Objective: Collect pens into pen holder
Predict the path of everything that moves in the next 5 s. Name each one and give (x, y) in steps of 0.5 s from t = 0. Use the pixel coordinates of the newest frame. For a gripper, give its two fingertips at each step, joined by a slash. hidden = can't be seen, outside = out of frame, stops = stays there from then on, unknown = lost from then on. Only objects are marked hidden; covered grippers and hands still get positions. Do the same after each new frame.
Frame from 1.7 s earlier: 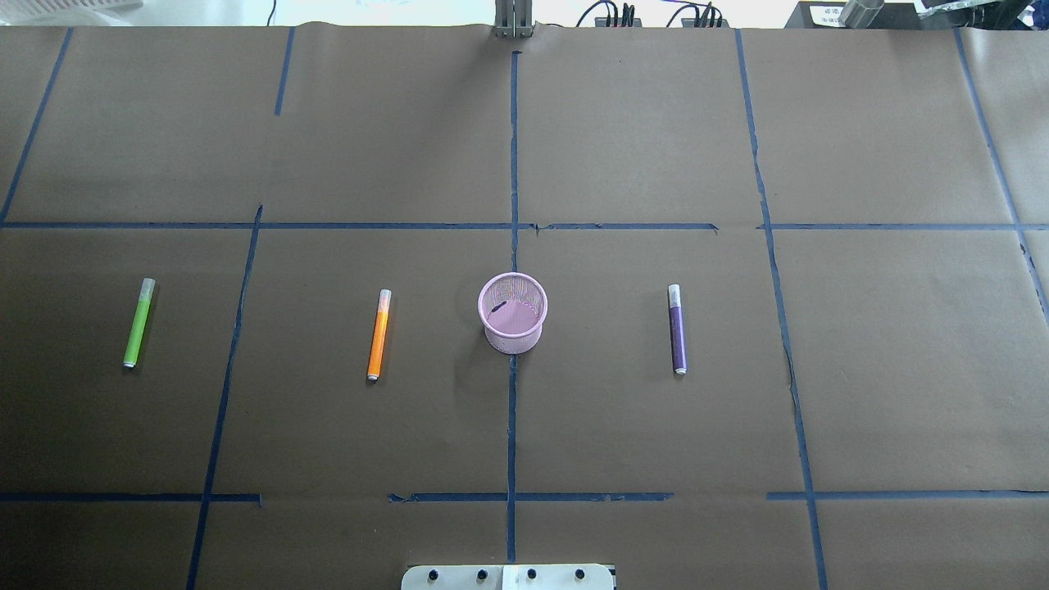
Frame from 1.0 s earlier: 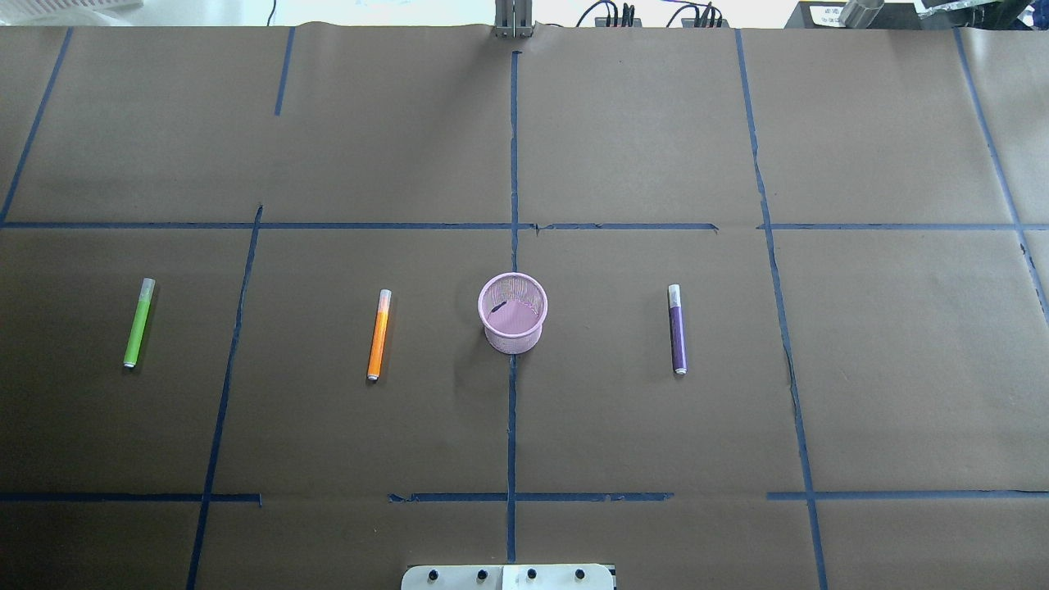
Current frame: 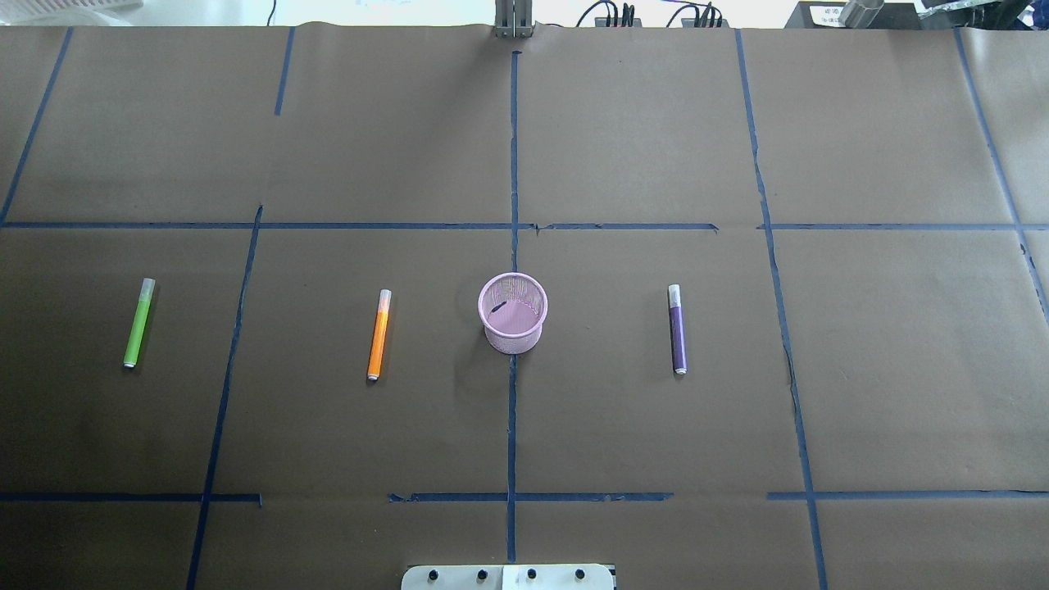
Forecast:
green highlighter pen: (139, 323) (139, 323) (139, 323) (139, 323) (139, 323) (139, 323) (151, 309) (163, 295) (233, 228) (351, 195) (462, 214)
robot's left gripper: outside outside/(46, 259) (49, 290)/(110, 293) (99, 310)/(154, 313) (128, 317)/(170, 320) (137, 318)/(162, 320) (145, 315)/(160, 316) (165, 285)/(176, 286) (229, 214)/(241, 212) (345, 177)/(357, 175) (463, 203)/(475, 204)

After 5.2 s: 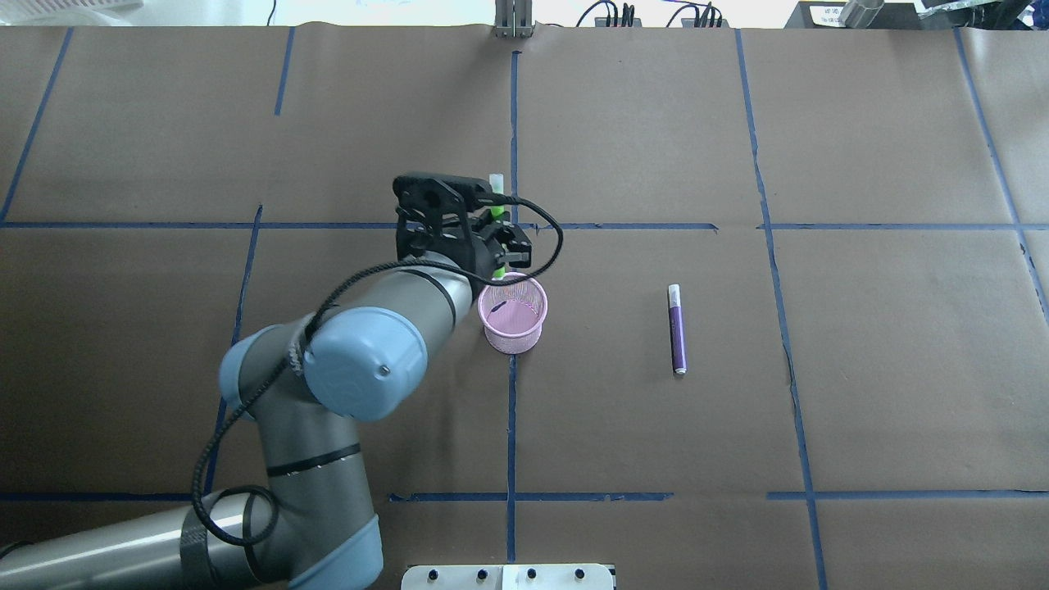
green highlighter pen: (498, 228) (516, 272) (511, 285) (505, 299) stops
robot's left gripper: (489, 217)/(501, 218) (513, 256)/(527, 259) (505, 259)/(545, 268) (484, 258)/(555, 274) (382, 260)/(452, 276) (315, 266)/(386, 286) stops

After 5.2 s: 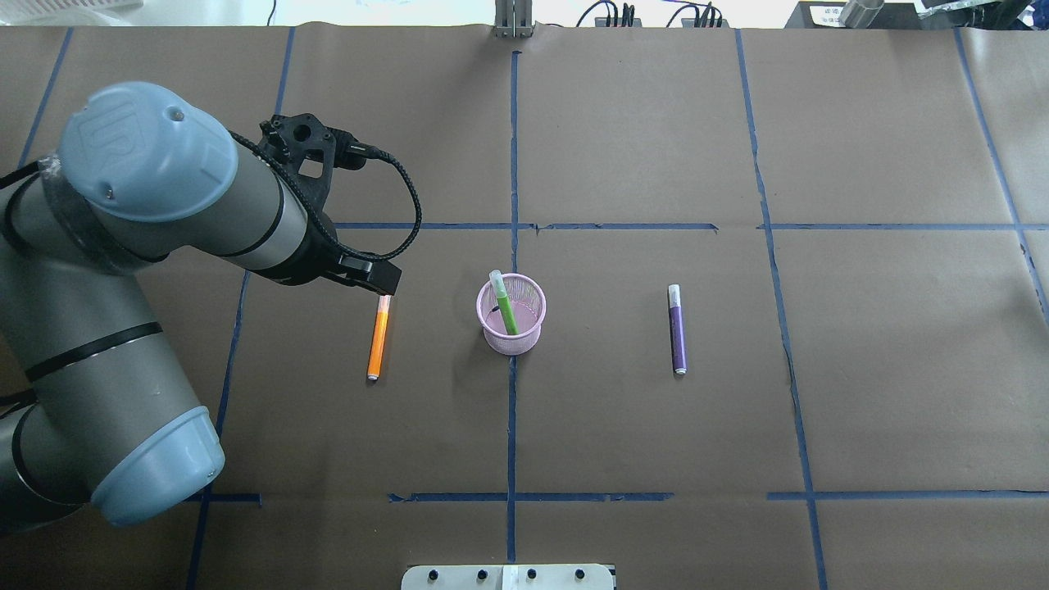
yellow highlighter pen: hidden hidden (1010, 164) (859, 148) (701, 172) (599, 223) (552, 250) (536, 264) (520, 278) (510, 302) (510, 303)
robot's left gripper: (310, 266)/(382, 286) (278, 255)/(349, 281) (188, 225)/(258, 259) (118, 235)/(191, 261) (108, 245)/(188, 259) (111, 247)/(192, 259) (116, 247)/(197, 257) (117, 247)/(198, 257) (117, 248)/(199, 257) (120, 248)/(201, 258) (188, 283)/(265, 288)
robot's right gripper: outside outside (998, 151)/(1008, 148) (853, 138)/(863, 137) (693, 165)/(705, 165) (580, 224)/(592, 224) (537, 244)/(549, 244) (527, 254)/(539, 253) (522, 268)/(534, 268) (499, 272)/(549, 274) (519, 246)/(584, 252)

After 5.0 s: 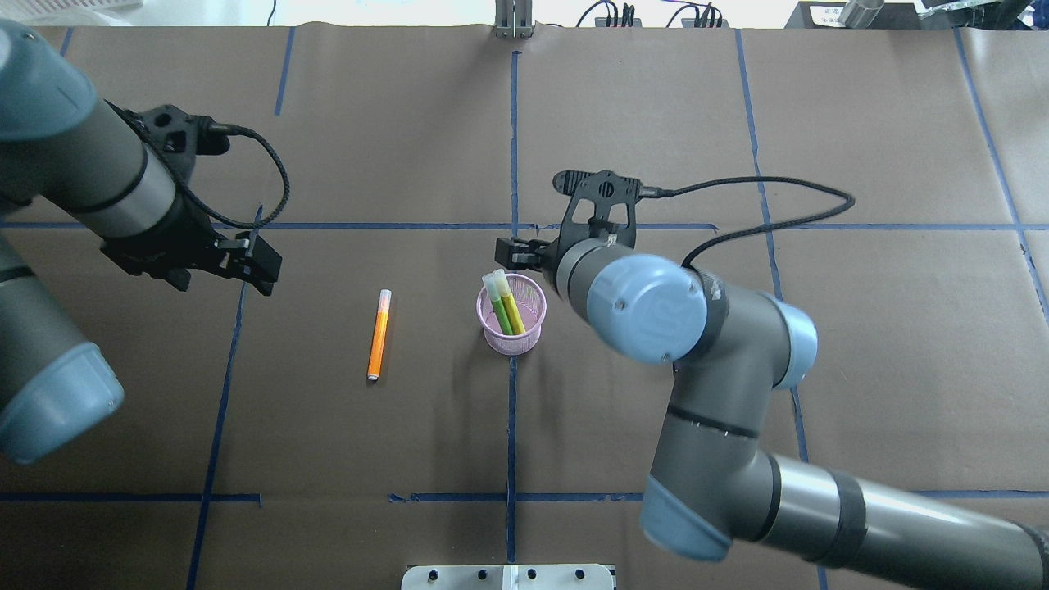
orange highlighter pen: (379, 334) (379, 334) (379, 334) (379, 334) (379, 334) (379, 334) (379, 334) (379, 334) (398, 305) (418, 275) (438, 246)
robot's left gripper: (192, 285)/(269, 290) (255, 314)/(327, 316) (302, 315)/(368, 312) (344, 311)/(388, 306) (354, 320)/(391, 315) (357, 328)/(392, 324) (358, 333)/(391, 330) (363, 334)/(389, 332) (371, 334)/(383, 333) (382, 317)/(393, 316) (429, 249)/(440, 249)
robot's right gripper: (522, 244)/(587, 250) (595, 206)/(661, 208) (698, 176)/(763, 166) (748, 180)/(810, 165) (756, 184)/(817, 169) stops

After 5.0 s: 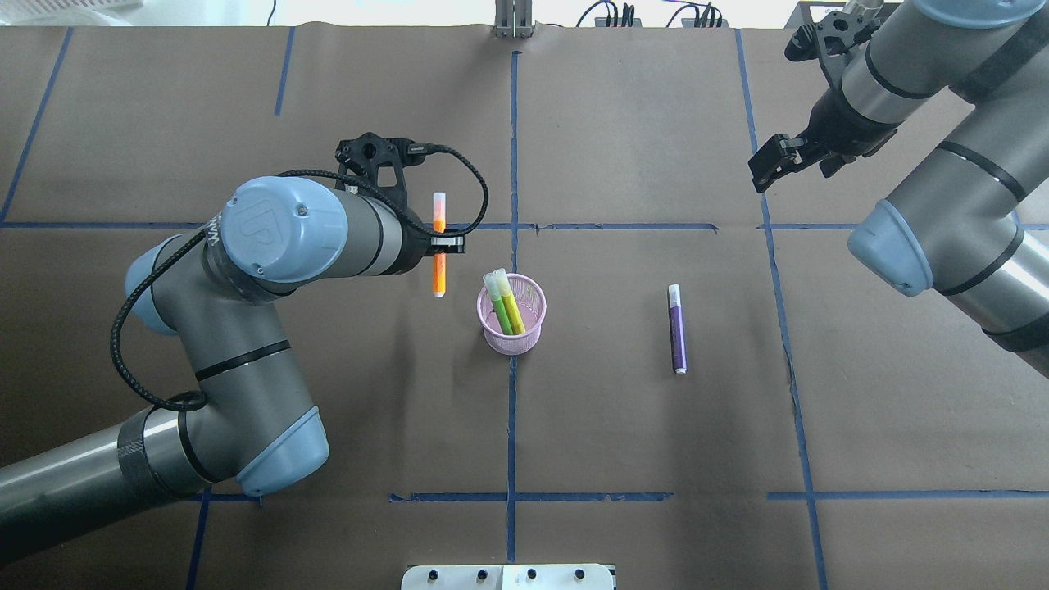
orange highlighter pen: (439, 244) (480, 235) (521, 251) (521, 282) (524, 298) stops
robot's left gripper: (431, 246)/(442, 246) (485, 222)/(496, 224) (512, 249)/(524, 253) (512, 257)/(531, 263) (498, 252)/(562, 276) (459, 255)/(523, 277) (356, 249)/(421, 266) (284, 232)/(346, 258) (270, 234)/(332, 260) stops
robot's right gripper: (760, 186)/(822, 171) (761, 186)/(823, 171) (762, 186)/(824, 170) (762, 185)/(824, 170) (762, 185)/(823, 170) (762, 185)/(824, 170) (754, 192)/(817, 179) (712, 220)/(774, 211) (672, 255)/(729, 254) (659, 278)/(704, 276) (657, 301)/(691, 298)

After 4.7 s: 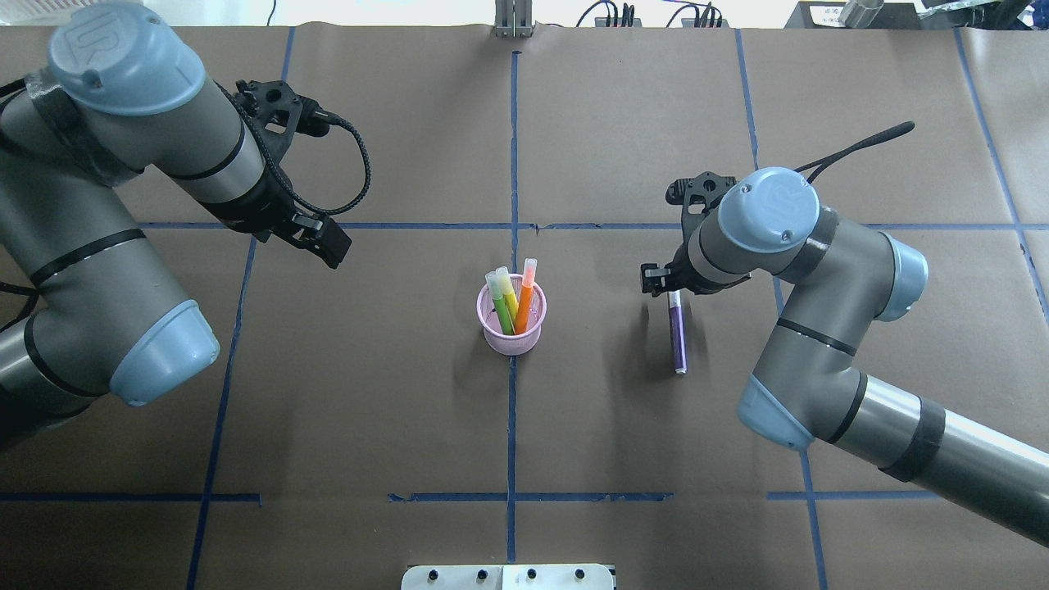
purple highlighter pen: (677, 329) (678, 330) (678, 331) (675, 323) (652, 282) (605, 231) (564, 248) (543, 272) (537, 284) (528, 295) (524, 300)
robot's right gripper: (658, 288)/(698, 286) (659, 305)/(690, 302) (668, 310)/(689, 308) (669, 309)/(680, 308) (651, 254)/(663, 253) (602, 203)/(614, 206) (563, 227)/(575, 232) (551, 252)/(563, 256) (546, 259)/(558, 263) (520, 266)/(565, 279) (524, 260)/(592, 279)

